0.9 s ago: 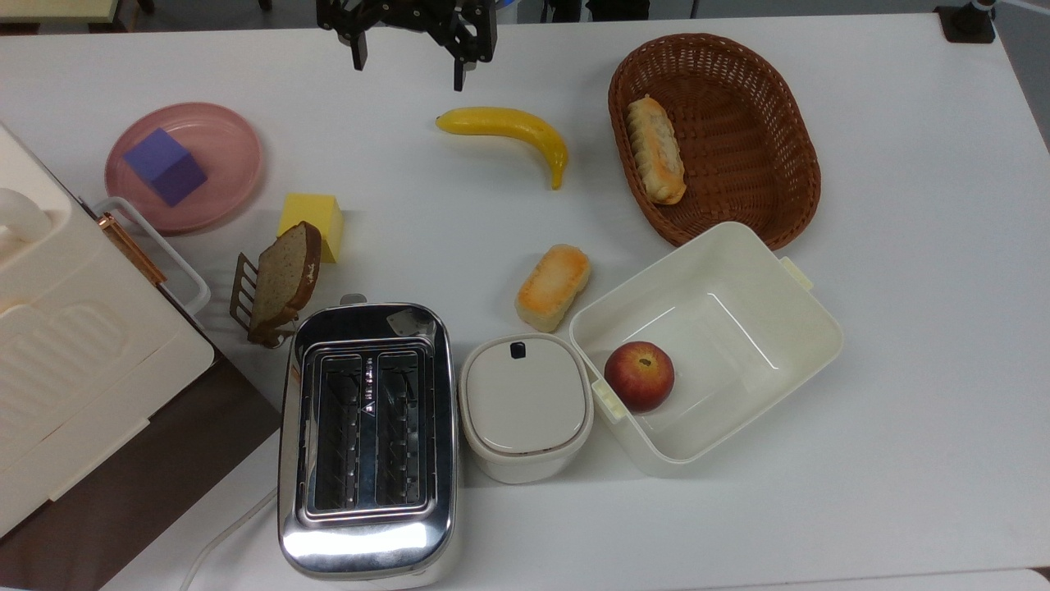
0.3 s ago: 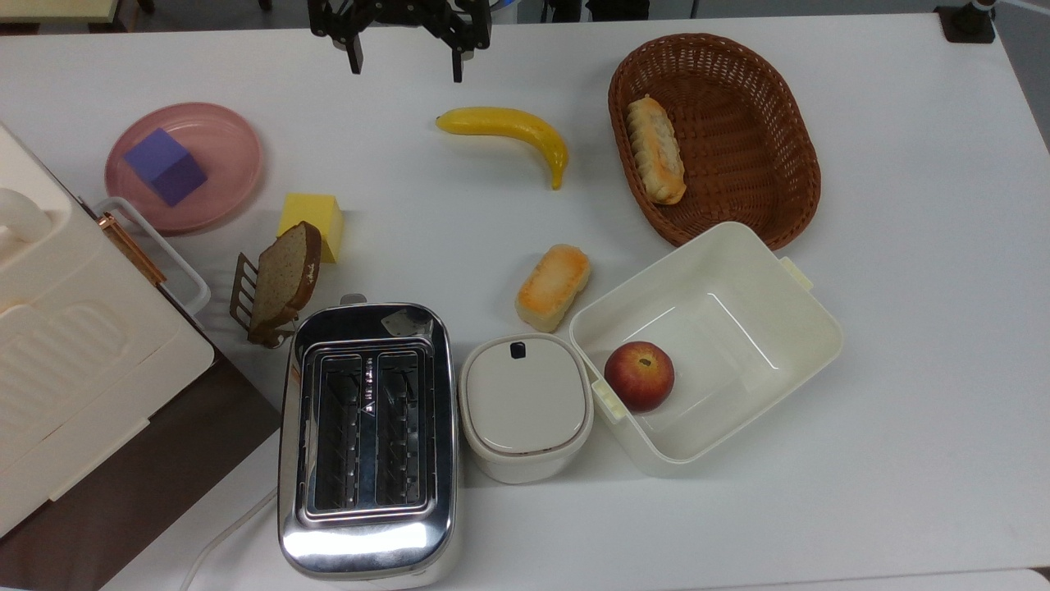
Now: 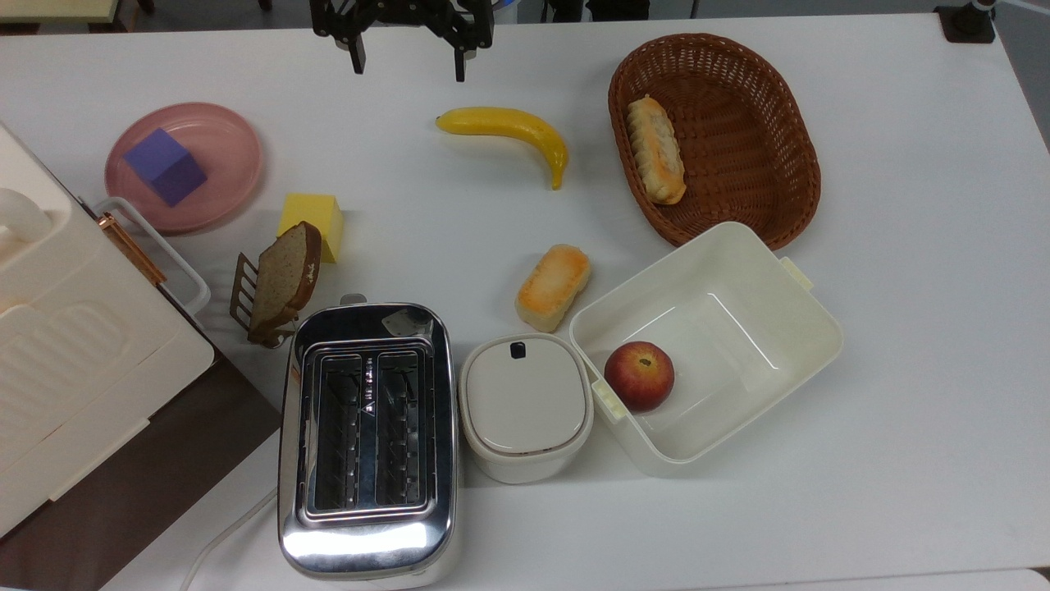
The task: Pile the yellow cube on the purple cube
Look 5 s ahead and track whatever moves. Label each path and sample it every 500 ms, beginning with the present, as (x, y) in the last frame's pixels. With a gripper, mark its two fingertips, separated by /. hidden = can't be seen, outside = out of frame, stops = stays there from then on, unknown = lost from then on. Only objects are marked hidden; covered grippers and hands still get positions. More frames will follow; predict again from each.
yellow cube: (310, 228) (310, 228) (310, 228) (310, 228) (310, 228) (310, 228) (310, 228) (310, 228) (306, 228) (304, 202) (312, 169)
gripper: (363, 66)/(456, 73) (355, 66)/(445, 76) (273, 109)/(351, 131) (255, 154)/(330, 175) (255, 179)/(330, 197) (267, 187)/(338, 206) (264, 198)/(334, 215) (266, 209)/(336, 224) (283, 220)/(324, 228) (278, 203)/(320, 211) (295, 157)/(342, 164)

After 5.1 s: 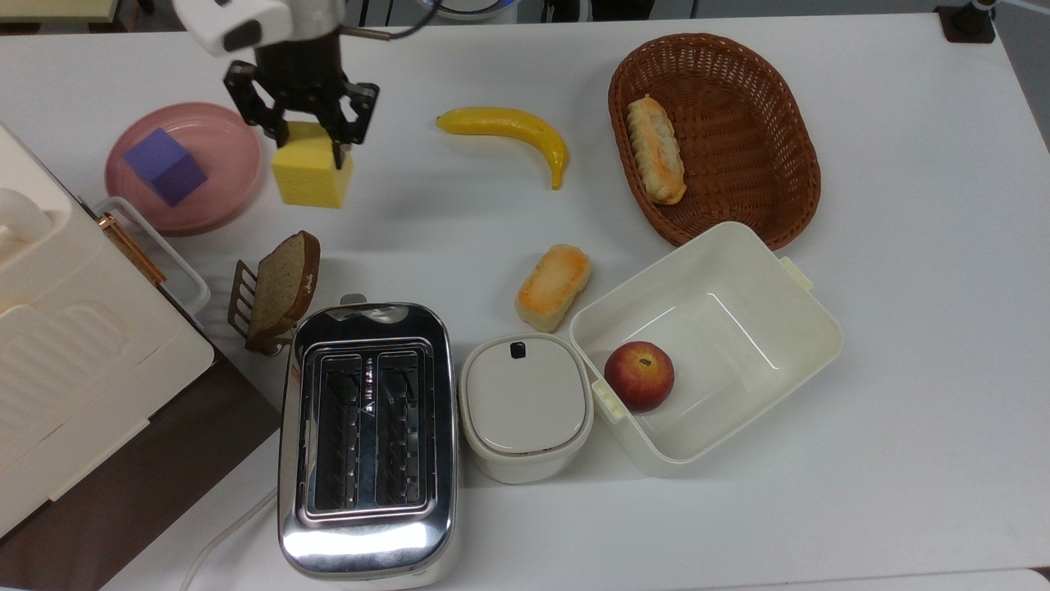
yellow cube: (313, 164) (189, 133) (147, 120) (135, 118) (138, 126) (141, 132) stops
gripper: (287, 153)/(335, 162) (167, 114)/(209, 131) (126, 97)/(160, 117) (114, 91)/(144, 112) (124, 105)/(153, 127) (125, 111)/(155, 132) (122, 113)/(151, 134) (121, 114)/(157, 140) (112, 108)/(166, 146) (97, 45)/(161, 81) (241, 48)/(330, 70)

